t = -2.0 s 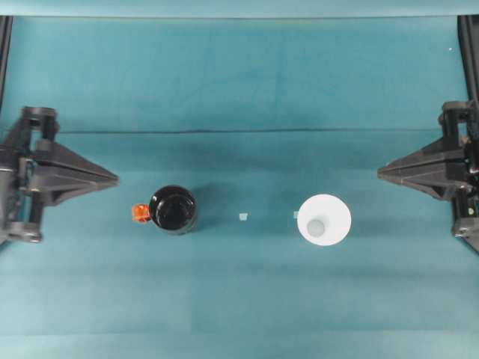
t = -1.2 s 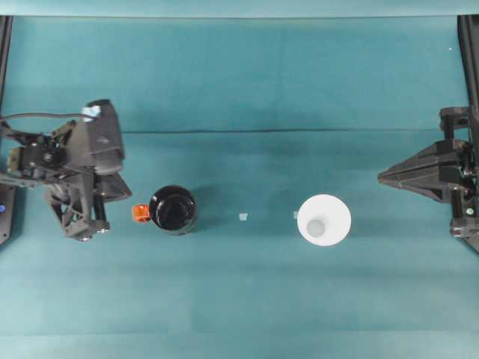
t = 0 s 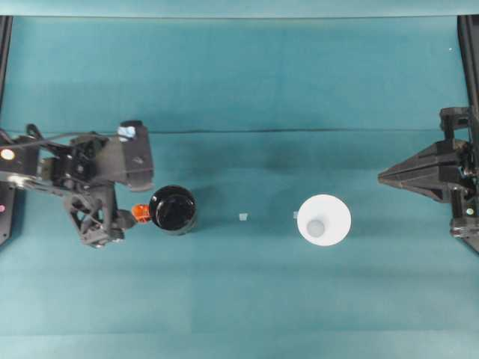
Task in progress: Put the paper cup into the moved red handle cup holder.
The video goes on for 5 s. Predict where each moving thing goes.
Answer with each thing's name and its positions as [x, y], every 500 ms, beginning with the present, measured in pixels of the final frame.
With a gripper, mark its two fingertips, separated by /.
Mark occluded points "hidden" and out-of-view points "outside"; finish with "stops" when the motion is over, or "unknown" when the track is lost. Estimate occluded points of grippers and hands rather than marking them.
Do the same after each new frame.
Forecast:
black cup holder with red handle: [171, 210] [171, 209] [172, 207] [183, 205] [209, 203] [230, 202] [241, 202] stops
robot's left gripper: [135, 182]/[142, 228] [150, 191]/[156, 235] [150, 194]/[156, 235] [153, 213]/[154, 226] [181, 204]/[181, 218] [218, 197]/[217, 210] [222, 203]/[221, 215] [224, 204]/[222, 217] [223, 204]/[221, 217] [223, 204]/[222, 216] [225, 188]/[220, 233]

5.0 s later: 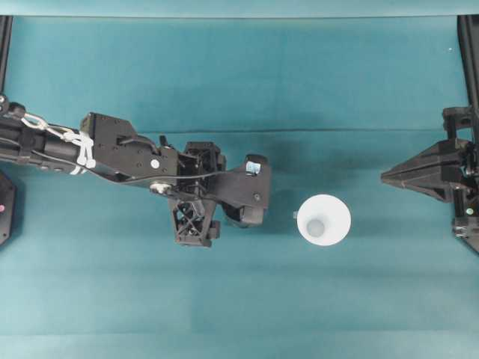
white paper cup: [324, 220] [324, 220] [324, 220] [324, 220] [324, 220] [324, 220] [324, 220] [324, 218] [321, 220] [302, 192] [262, 184]
robot's left gripper: [225, 188]/[220, 233] [226, 187]/[221, 232] [214, 171]/[208, 220] [174, 160]/[168, 212] stops
robot's right gripper: [386, 177]/[386, 176] [386, 177]/[386, 176] [386, 178]/[386, 177] [388, 182]/[388, 181] [374, 188]/[375, 181] [330, 217]/[342, 168] [313, 226]/[327, 181] [320, 215]/[326, 195] [322, 205]/[322, 205] [304, 176]/[304, 176] [263, 164]/[263, 164]

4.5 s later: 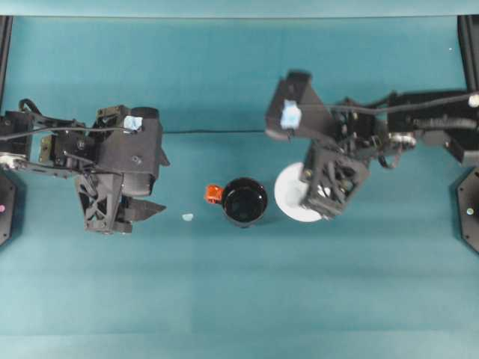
white paper cup: [303, 192] [262, 183] [248, 189] [245, 195] [244, 199] [249, 194] [254, 195] stops
robot's left gripper: [172, 162]/[166, 214] [172, 162]/[166, 214] [171, 164]/[166, 216] [171, 165]/[166, 217] [171, 165]/[165, 217] [171, 165]/[165, 217] [171, 165]/[165, 217] [171, 165]/[165, 217] [171, 168]/[165, 220] stops
robot's right gripper: [305, 177]/[305, 177] [264, 164]/[264, 164] [250, 173]/[250, 173] [248, 180]/[248, 180] [247, 183]/[247, 182] [236, 209]/[251, 165] [235, 214]/[250, 169] [244, 211]/[257, 170] [246, 195]/[260, 151] [260, 192]/[273, 145] [295, 192]/[303, 142]

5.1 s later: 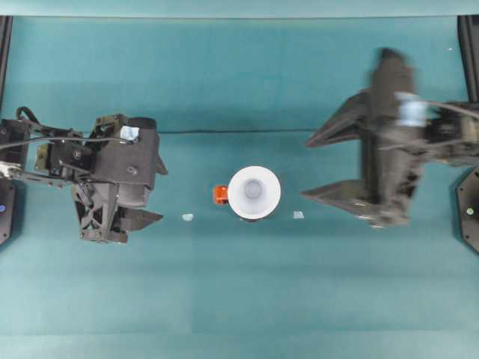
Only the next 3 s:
robot's right gripper: [303, 192]/[308, 140] [343, 204]/[339, 146] [344, 204]/[341, 146] [344, 204]/[341, 147] [344, 205]/[340, 147] [343, 207]/[340, 146] [344, 211]/[341, 146]

